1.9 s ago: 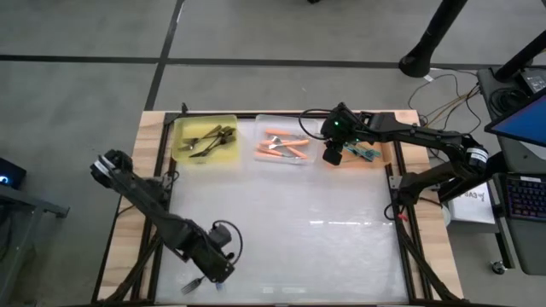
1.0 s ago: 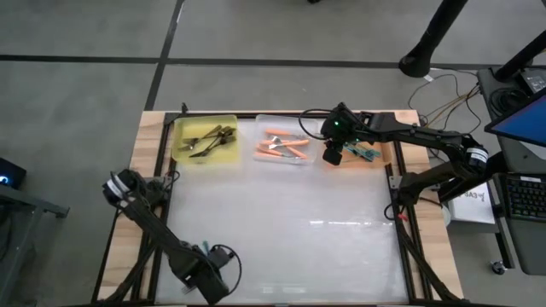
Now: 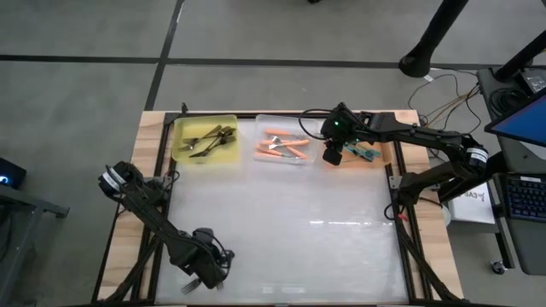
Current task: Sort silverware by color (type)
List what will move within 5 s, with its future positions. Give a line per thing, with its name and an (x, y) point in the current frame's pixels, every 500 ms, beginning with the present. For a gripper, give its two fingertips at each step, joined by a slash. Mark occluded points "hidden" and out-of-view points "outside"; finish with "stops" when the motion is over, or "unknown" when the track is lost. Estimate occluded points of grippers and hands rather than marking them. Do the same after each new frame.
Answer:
iridescent fork: (212, 265) (212, 265) hidden hidden hidden hidden (210, 268) hidden hidden hidden (285, 158)
robot's left gripper: (207, 259)/(211, 260) (209, 260)/(213, 260) (212, 262)/(216, 262) (212, 262)/(216, 262) (211, 261)/(215, 261) (211, 264)/(215, 264) (214, 263)/(214, 263) (222, 248)/(222, 248) (254, 191)/(254, 191) (284, 161)/(284, 161) (289, 155)/(289, 155)
robot's right gripper: (324, 143)/(326, 137) (324, 143)/(326, 137) (324, 143)/(326, 137) (324, 143)/(326, 137) (324, 143)/(326, 137) (324, 143)/(326, 137) (324, 143)/(326, 137) (324, 143)/(326, 137) (324, 143)/(326, 137) (324, 143)/(326, 137) (313, 133)/(317, 129)

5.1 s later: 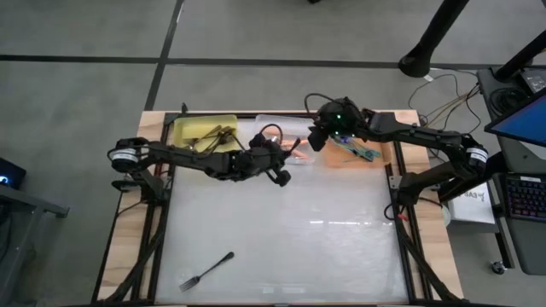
iridescent fork: (285, 158) (277, 143) (276, 142) (276, 142) (277, 142) (279, 138) (281, 135) (283, 134) stops
robot's left gripper: (290, 152)/(290, 152) (281, 136)/(281, 136) (280, 134)/(280, 134) (279, 135)/(279, 135) (280, 136)/(280, 136) (280, 132)/(280, 132) (283, 127)/(283, 127) stops
robot's right gripper: (310, 129)/(313, 125) (306, 119)/(310, 116) (299, 128)/(302, 125) (294, 130)/(296, 126) (294, 128)/(296, 124) (292, 123)/(295, 119) (291, 120)/(294, 117) (287, 116)/(290, 112) (282, 116)/(285, 112) stops

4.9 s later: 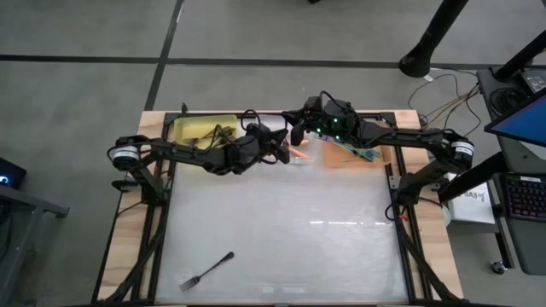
iridescent fork: (287, 135) (289, 134) (313, 134) (332, 136) (338, 139) (337, 143) stops
robot's left gripper: (287, 129)/(287, 129) (288, 131)/(292, 135) (285, 134)/(291, 141) (285, 138)/(291, 145) (285, 152)/(290, 159) (255, 197)/(257, 204) (216, 241)/(221, 248) (211, 259)/(215, 267) (210, 265)/(214, 273) (204, 270)/(209, 278) (197, 271)/(200, 275)
robot's right gripper: (282, 113)/(282, 113) (282, 114)/(282, 114) (317, 112)/(317, 112) (342, 127)/(342, 127) (347, 132)/(348, 130) (333, 135)/(336, 131) (319, 142)/(321, 138) (316, 143)/(319, 139) (320, 150)/(322, 145) stops

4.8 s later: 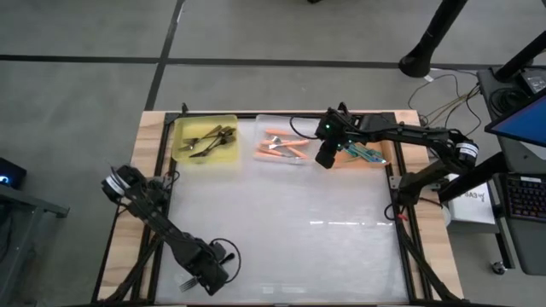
black fork: (206, 273) (212, 256) (218, 240) hidden hidden (207, 142) stops
robot's left gripper: (199, 272)/(203, 280) (199, 271)/(199, 271) (211, 250)/(211, 250) (231, 188)/(231, 188) (219, 134)/(219, 134) (201, 132)/(201, 132) (202, 136)/(203, 137) (204, 134)/(207, 136) (229, 140)/(232, 143) (229, 155)/(231, 158) (228, 159)/(229, 162)
robot's right gripper: (319, 150)/(322, 145) (319, 149)/(321, 145) (318, 148)/(320, 144) (318, 148)/(320, 144) (318, 149)/(321, 144) (318, 149)/(321, 144) (320, 149)/(323, 144) (328, 143)/(330, 138) (339, 147)/(341, 142) (338, 149)/(340, 144) (335, 152)/(337, 148)

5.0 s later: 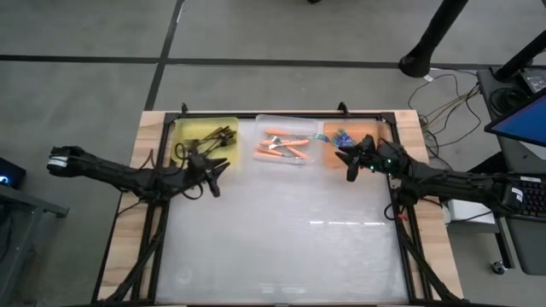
robot's left gripper: (228, 159)/(229, 162) (225, 161)/(227, 164) (225, 164)/(227, 167) (229, 164)/(231, 167) (225, 156)/(226, 159) (209, 145)/(210, 147) (190, 136)/(190, 138) (179, 132)/(179, 133) (187, 137)/(187, 139) (196, 143)/(197, 145) (196, 143)/(197, 145)
robot's right gripper: (335, 152)/(337, 148) (336, 155)/(338, 151) (337, 155)/(339, 151) (338, 158)/(340, 154) (338, 156)/(341, 152) (344, 148)/(347, 144) (355, 142)/(357, 138) stops

